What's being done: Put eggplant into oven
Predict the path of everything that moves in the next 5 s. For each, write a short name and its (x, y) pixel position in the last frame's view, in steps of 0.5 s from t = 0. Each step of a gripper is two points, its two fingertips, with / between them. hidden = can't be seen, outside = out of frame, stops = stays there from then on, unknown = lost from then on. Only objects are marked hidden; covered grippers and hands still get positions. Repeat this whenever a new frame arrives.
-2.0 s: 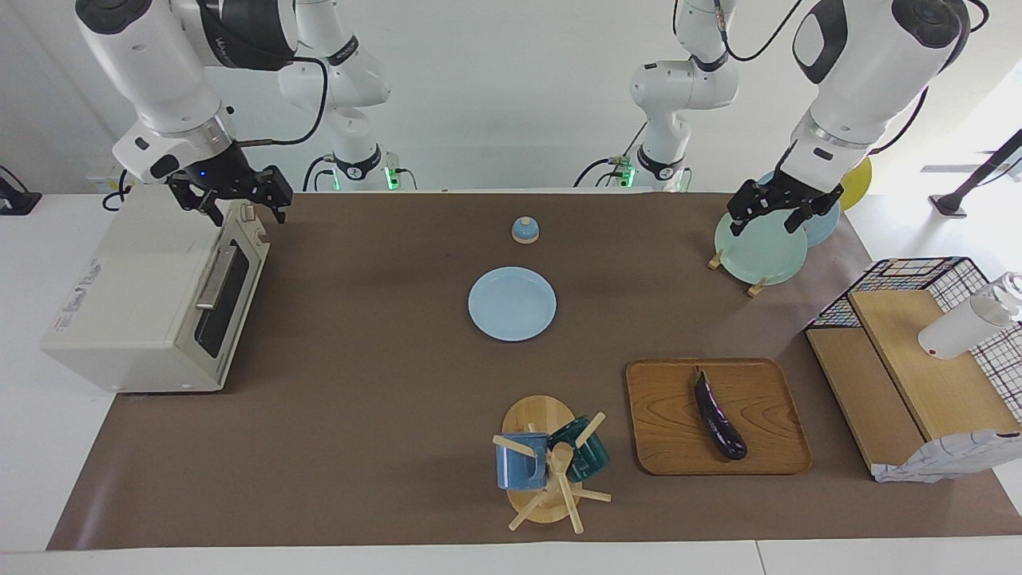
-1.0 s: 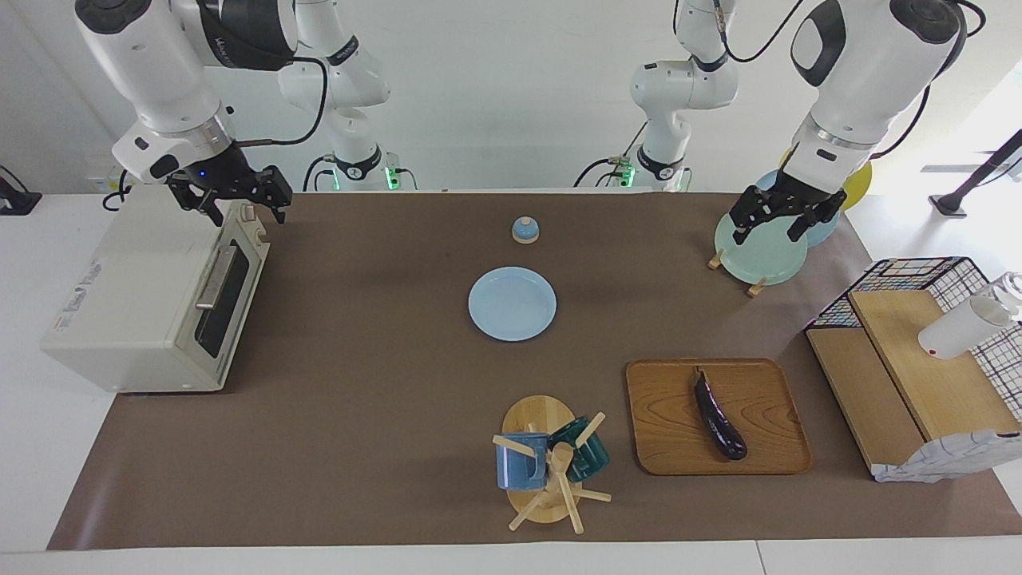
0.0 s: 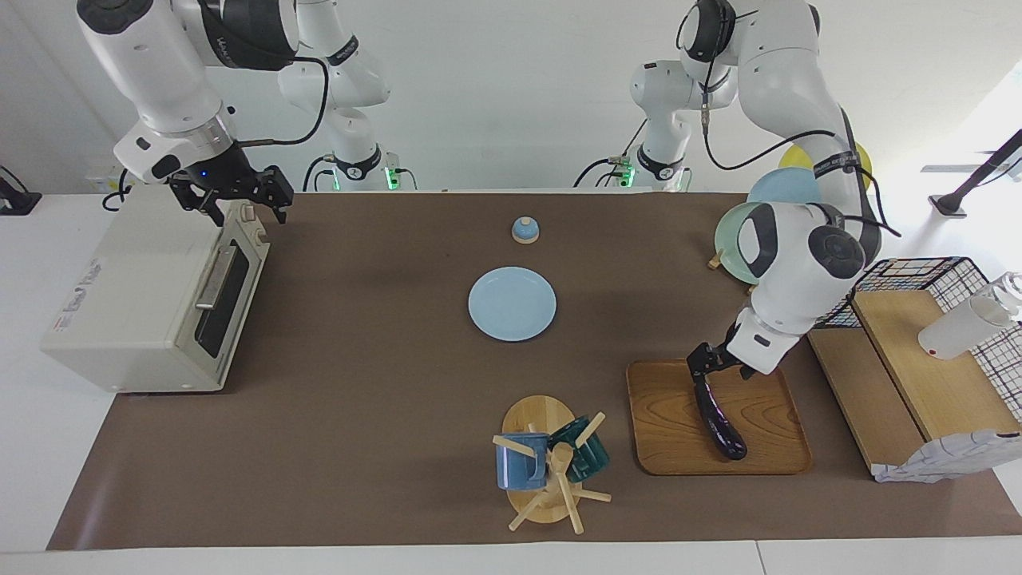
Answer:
purple eggplant: (719, 417) (719, 417) (719, 417) (721, 400) (651, 339) (561, 304) (523, 298) (517, 299) (503, 299) stops
toaster oven door: (227, 299) (227, 299) (227, 299) (227, 299) (227, 299) (227, 299) (227, 299) (227, 299) (227, 299) (231, 300) (249, 305)
robot's left gripper: (699, 381)/(745, 377) (699, 414)/(745, 412) (694, 416)/(731, 415) (704, 411)/(720, 410) (640, 324)/(657, 322) (548, 304)/(563, 304) (502, 298)/(517, 298) (505, 299)/(520, 299) (519, 296)/(560, 295) (672, 271)/(720, 269) (718, 231)/(768, 230)
robot's right gripper: (222, 221)/(280, 219) (223, 221)/(280, 219) (224, 222)/(281, 219) (239, 230)/(279, 227) (258, 249)/(259, 249) (224, 257)/(224, 257) (215, 261)/(216, 261) (217, 261)/(217, 261) (218, 264)/(218, 264) (238, 268)/(239, 268) (285, 294)/(285, 294)

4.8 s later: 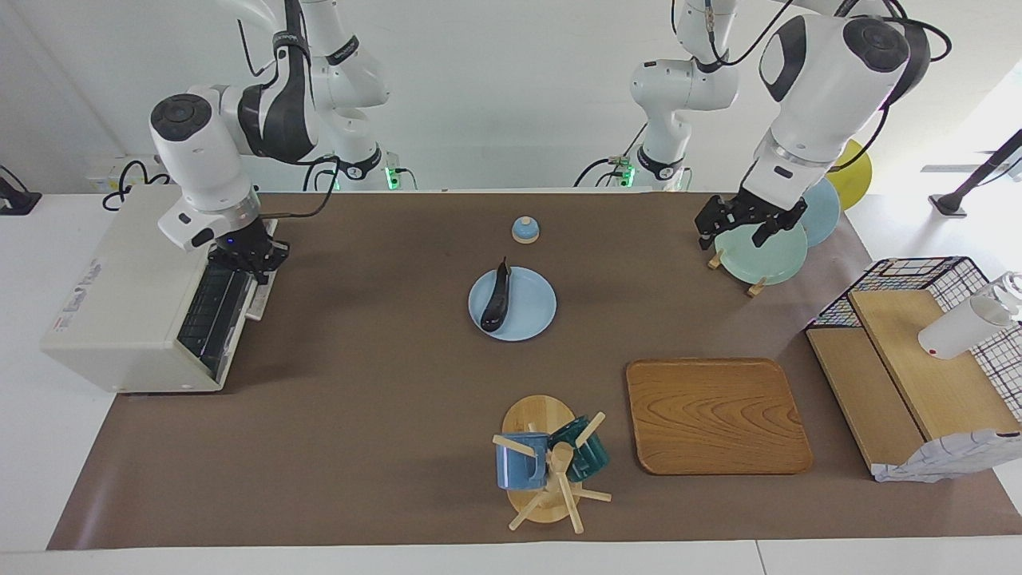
purple eggplant: (497, 299) (497, 299) (497, 299) (497, 299) (497, 299) (497, 299) (497, 299) (497, 299) (493, 299) (441, 299) (373, 299)
light blue plate: (513, 303) (513, 303) (513, 303) (513, 303) (513, 303) (513, 303) (513, 303) (513, 303) (509, 303) (459, 302) (393, 299)
toaster oven door: (241, 302) (262, 311) (273, 319) stops
robot's left gripper: (708, 245)/(757, 241) (722, 229)/(772, 228) (729, 225)/(781, 224) stops
robot's right gripper: (265, 282)/(265, 282) (308, 312)/(308, 312) (321, 324)/(321, 324) (326, 328)/(326, 328) (401, 328)/(401, 328) (485, 311)/(502, 309) (547, 313)/(568, 312) (541, 314)/(560, 313) (543, 310)/(555, 309) (533, 293)/(534, 293) (451, 300)/(452, 300)

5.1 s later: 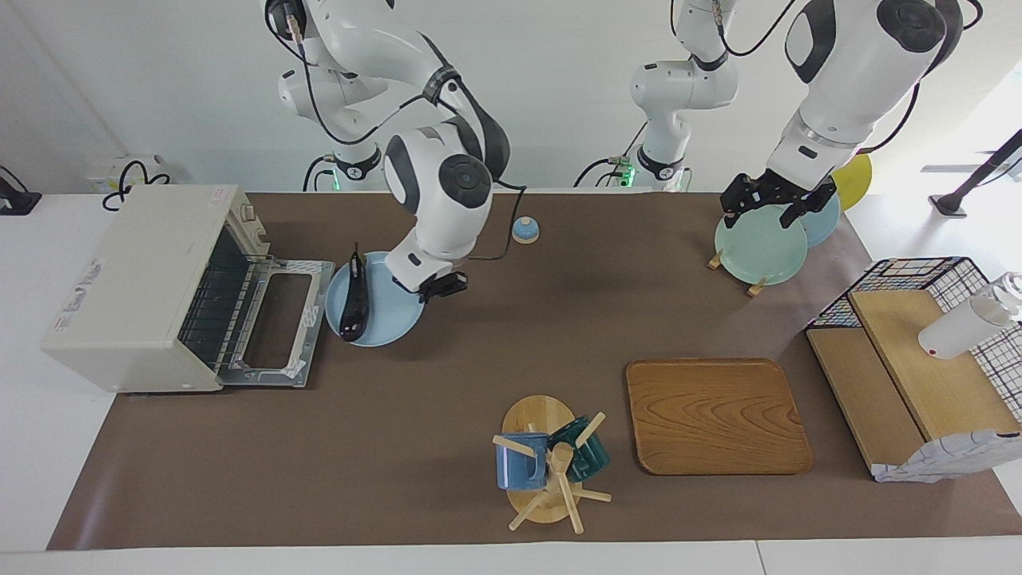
purple eggplant: (355, 299) (279, 293) (230, 300) (201, 303) (203, 303) (208, 303) (208, 303) (208, 303) (208, 303) hidden hidden
light blue plate: (375, 299) (300, 291) (250, 297) (221, 299) (223, 298) (227, 299) (227, 299) (227, 299) (227, 299) (214, 297) (199, 295)
toaster oven door: (278, 323) (278, 323) (278, 323) (278, 323) (278, 323) (278, 323) (278, 323) (278, 323) (278, 323) (260, 312) (236, 300)
robot's right gripper: (422, 300)/(423, 300) (326, 285)/(328, 285) (283, 292)/(284, 292) (266, 298)/(267, 298) (264, 296)/(272, 296) (270, 295)/(286, 294) (334, 313)/(335, 313) (333, 325)/(333, 325) (324, 325)/(325, 325) (309, 310)/(309, 310) (235, 279)/(235, 279)

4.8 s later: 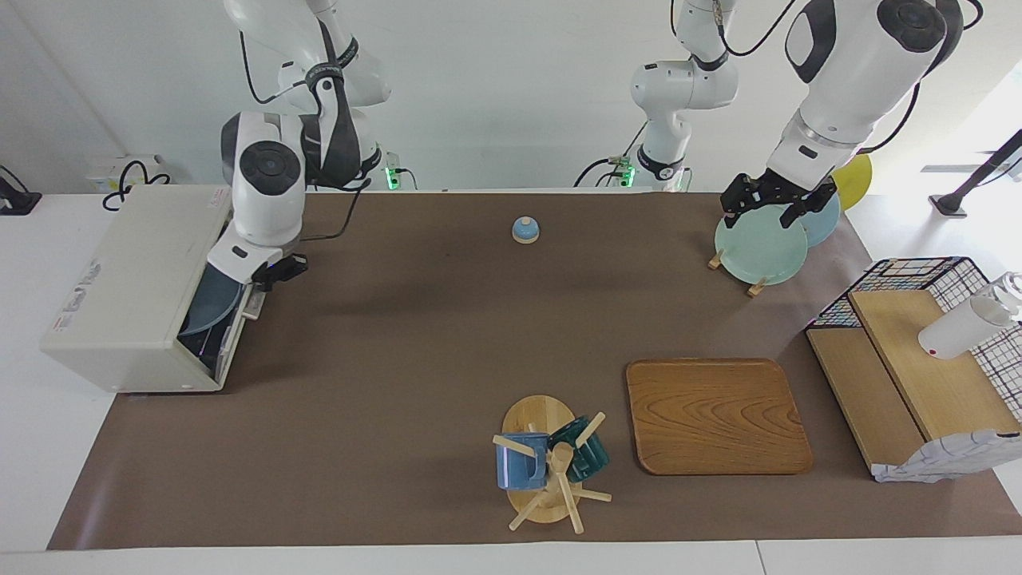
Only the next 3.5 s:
robot's right gripper: (265, 287)/(265, 287) (221, 275)/(222, 275) (233, 258)/(241, 258) (273, 267)/(309, 263) (241, 255)/(296, 252) (234, 250)/(290, 247) (234, 250)/(289, 247) (223, 238)/(280, 236)

